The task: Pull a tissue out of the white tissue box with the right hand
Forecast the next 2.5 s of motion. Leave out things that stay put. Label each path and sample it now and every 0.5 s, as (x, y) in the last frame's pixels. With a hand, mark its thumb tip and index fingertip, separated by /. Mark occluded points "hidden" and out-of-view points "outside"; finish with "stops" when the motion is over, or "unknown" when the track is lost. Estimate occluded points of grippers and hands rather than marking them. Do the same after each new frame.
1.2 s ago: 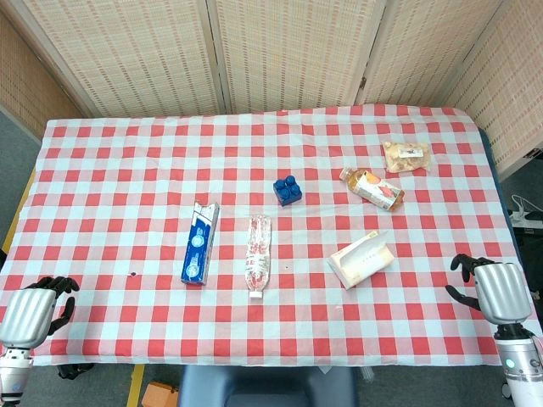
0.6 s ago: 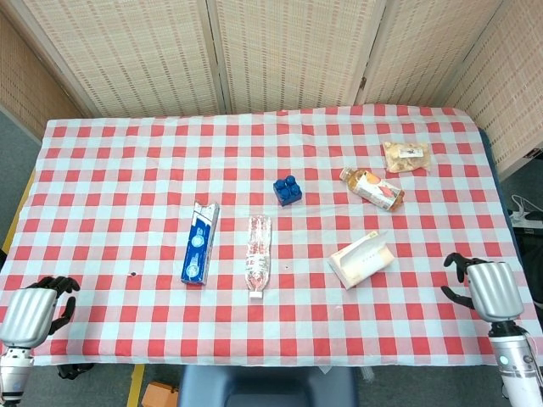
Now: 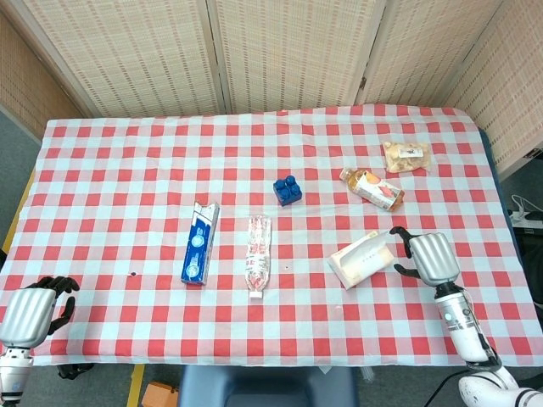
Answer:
white tissue: (366, 248) (366, 248) (364, 249) (372, 239) (410, 246) (454, 258)
right robot hand: (395, 266)/(391, 232) (376, 259)/(370, 219) (377, 244)/(375, 231) (402, 229)/(401, 221) (434, 241)/(436, 225) (467, 260)/(472, 235)

